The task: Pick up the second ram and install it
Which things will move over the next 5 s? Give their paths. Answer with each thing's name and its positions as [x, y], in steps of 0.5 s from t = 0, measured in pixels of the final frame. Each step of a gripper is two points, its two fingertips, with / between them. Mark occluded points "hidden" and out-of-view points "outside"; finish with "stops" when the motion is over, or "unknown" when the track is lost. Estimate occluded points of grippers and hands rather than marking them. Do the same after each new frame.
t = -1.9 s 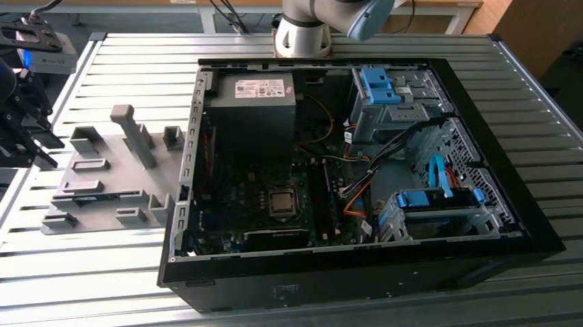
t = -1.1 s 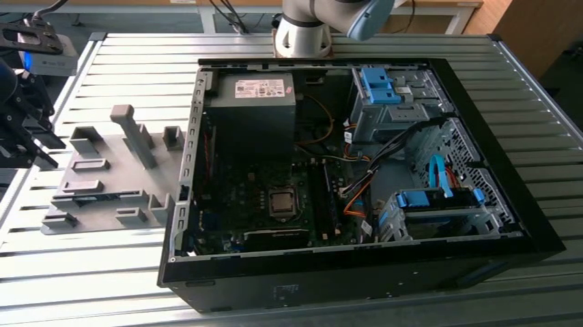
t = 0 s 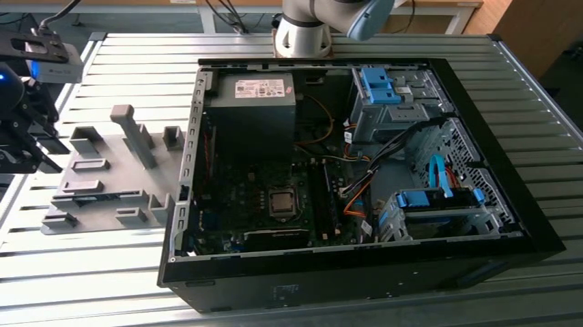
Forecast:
gripper: [59, 154]/[53, 172] [61, 156]/[54, 173] [61, 156]/[54, 173] [61, 156]/[54, 173] [62, 153]/[53, 176] [62, 153]/[53, 176] [62, 152]/[52, 177] [64, 153]/[53, 179] [67, 156]/[57, 183] stops

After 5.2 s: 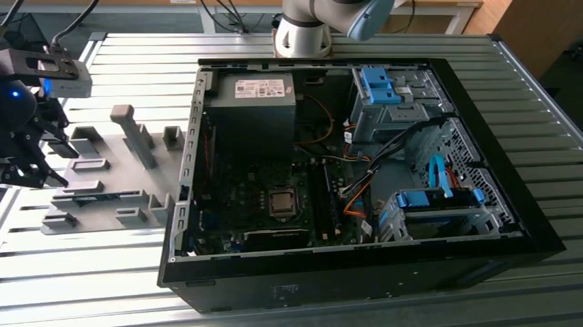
gripper: [69, 159]/[59, 185] [69, 159]/[58, 185] [69, 160]/[59, 186] [72, 162]/[62, 188] [75, 166]/[66, 192] [77, 168]/[68, 194] [77, 169]/[68, 195] [78, 171]/[69, 196] [81, 173]/[72, 199] [83, 176]/[75, 201] [85, 178]/[77, 203]

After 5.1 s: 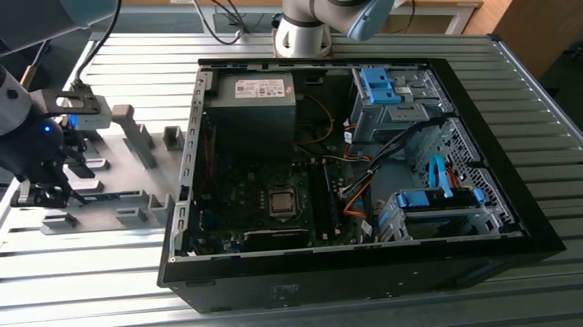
gripper: [85, 178]/[77, 203] [85, 178]/[77, 203] [87, 179]/[79, 204] [89, 182]/[81, 206] [90, 183]/[82, 207] [90, 183]/[82, 207] [90, 184]/[83, 208] [92, 186]/[85, 210] [92, 189]/[86, 208] stops

